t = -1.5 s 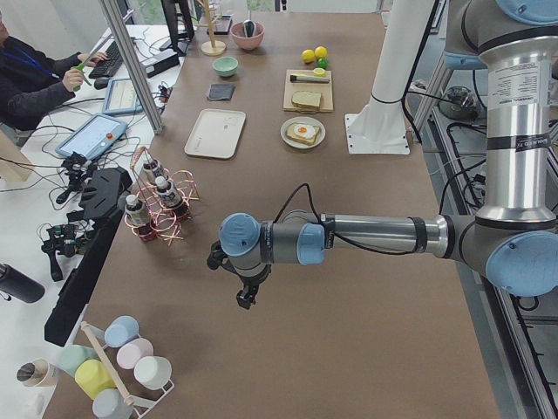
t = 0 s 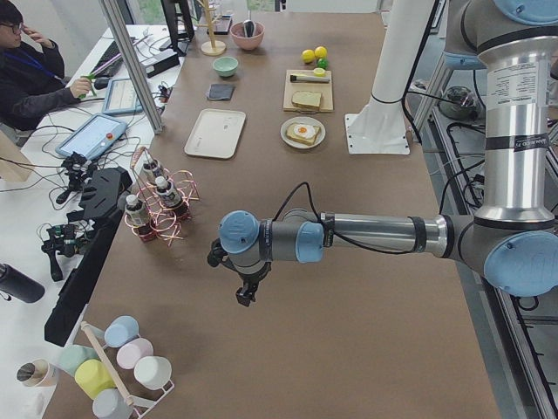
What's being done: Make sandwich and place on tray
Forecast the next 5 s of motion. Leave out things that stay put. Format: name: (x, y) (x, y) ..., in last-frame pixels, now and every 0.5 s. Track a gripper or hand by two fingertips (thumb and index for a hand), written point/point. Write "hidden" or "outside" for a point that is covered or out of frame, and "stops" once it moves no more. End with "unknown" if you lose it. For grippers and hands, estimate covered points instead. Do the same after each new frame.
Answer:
hand on the left: (29, 36)/(21, 28) (33, 31)/(27, 22) (37, 26)/(33, 16) (35, 25)/(30, 16) (33, 25)/(26, 16) (30, 25)/(22, 16) (30, 24)/(22, 15) (30, 24)/(23, 14) stops
robot's left gripper: (251, 298)/(266, 270) (248, 296)/(263, 268) (234, 284)/(251, 258) (217, 260)/(236, 235) (208, 240)/(226, 216) (214, 205)/(228, 182) (225, 172)/(235, 150) (245, 152)/(254, 133) (250, 144)/(259, 126) stops
robot's right gripper: (285, 11)/(284, 3) (285, 11)/(283, 3) (282, 10)/(280, 3) (280, 9)/(277, 1) (274, 9)/(271, 1) (271, 19)/(268, 13) (270, 45)/(270, 38) (278, 69)/(281, 62) (295, 84)/(297, 78) (304, 94)/(306, 88) (306, 96)/(307, 91)

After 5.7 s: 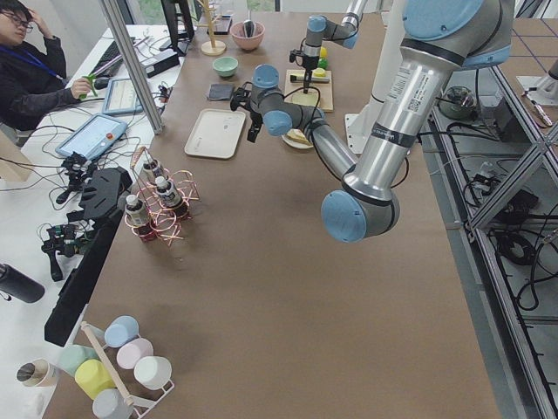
plain bread slice: (306, 100) (299, 94) (296, 94) (298, 99) (300, 105) hidden hidden hidden (301, 132) stops
robot's left gripper: (253, 141)/(262, 124) (253, 141)/(262, 124) (253, 141)/(262, 123) (253, 139)/(262, 122) (253, 139)/(262, 121) (253, 139)/(262, 122) (253, 139)/(262, 121) (253, 138)/(262, 120) (253, 137)/(262, 120) (258, 135)/(266, 117) (267, 137)/(274, 119)
robot's right gripper: (306, 94)/(306, 94) (297, 86)/(298, 86) (293, 86)/(293, 86) (294, 92)/(295, 92) (305, 109)/(305, 109) (306, 115)/(306, 115) (303, 117)/(303, 117) (302, 120)/(302, 119) (300, 120)/(301, 118) (284, 102)/(287, 97) (269, 72)/(272, 65)

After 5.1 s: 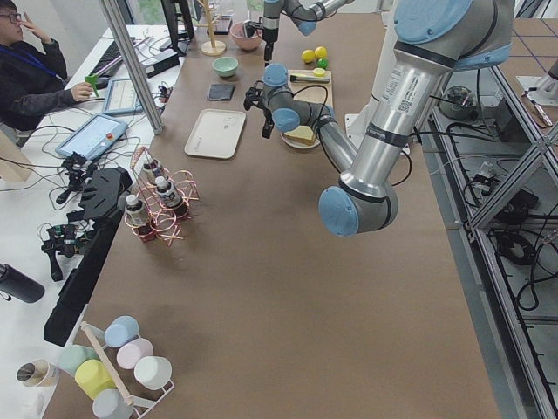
plain bread slice: (301, 132) (301, 132) (301, 132) (301, 132) (301, 132) (300, 130) (299, 129) (298, 128) (294, 124) (283, 118) (256, 111)
round white plate: (303, 133) (303, 133) (303, 133) (303, 133) (303, 133) (302, 132) (301, 132) (301, 131) (297, 127) (285, 122) (259, 116)
bread slice with fried egg: (303, 133) (303, 133) (303, 133) (303, 133) (303, 133) (302, 132) (301, 132) (301, 131) (297, 127) (285, 122) (259, 115)
hand on the left: (25, 28)/(17, 21) (26, 31)/(17, 23) (26, 34)/(17, 25) (26, 34)/(17, 25) (26, 33)/(17, 25) (26, 33)/(17, 26) (26, 33)/(16, 26) (25, 33)/(15, 26) (22, 38)/(13, 30) stops
robot's left gripper: (268, 138)/(275, 120) (277, 142)/(284, 125) (288, 152)/(294, 135) (291, 156)/(296, 142) (293, 151)/(296, 145) (296, 149)/(298, 143) (299, 149)/(301, 144) (299, 150)/(300, 146) (297, 146)/(298, 145) (282, 138)/(282, 138) (252, 133)/(252, 132)
robot's right gripper: (268, 65)/(270, 57) (269, 27)/(267, 18) (278, 1)/outside outside stops

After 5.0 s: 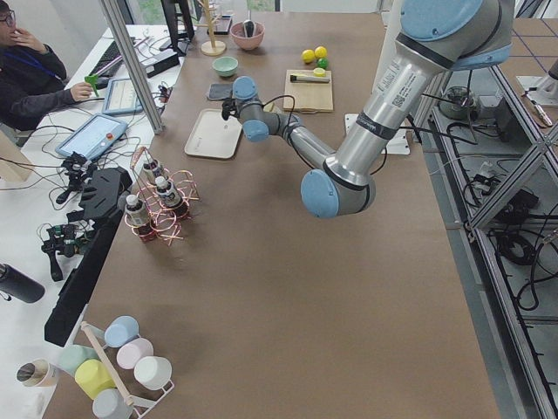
plain bread slice: (258, 111) (231, 111) (217, 113) (214, 118) (212, 122) stops
round white plate: (261, 116) (235, 116) (220, 118) (218, 123) (216, 127) stops
bread slice with fried egg: (261, 115) (234, 115) (219, 118) (217, 122) (215, 127) stops
robot's left gripper: (255, 133)/(255, 132) (228, 130)/(228, 130) (214, 135)/(214, 134) (212, 136)/(212, 136) (210, 141)/(212, 131) (210, 145)/(214, 127) (226, 153)/(230, 134) (235, 179)/(242, 158) (225, 237)/(239, 215) (240, 296)/(255, 268) (257, 317)/(269, 286)

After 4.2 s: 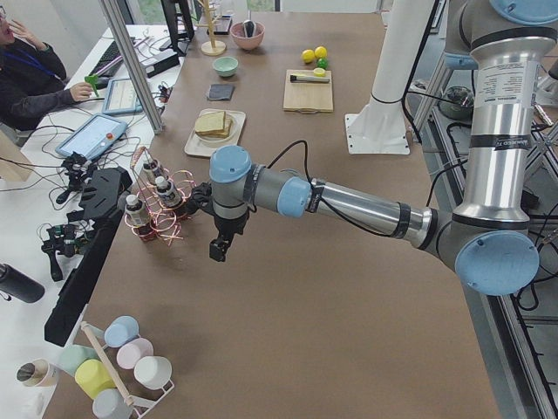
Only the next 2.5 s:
hand on the left: (17, 34)/(8, 24) (18, 34)/(8, 24) (18, 34)/(8, 24) (25, 35)/(18, 25) (50, 36)/(50, 28) (74, 38)/(83, 32)
robot's left gripper: (223, 260)/(239, 236) (252, 311)/(265, 281) (257, 318)/(269, 287) stops

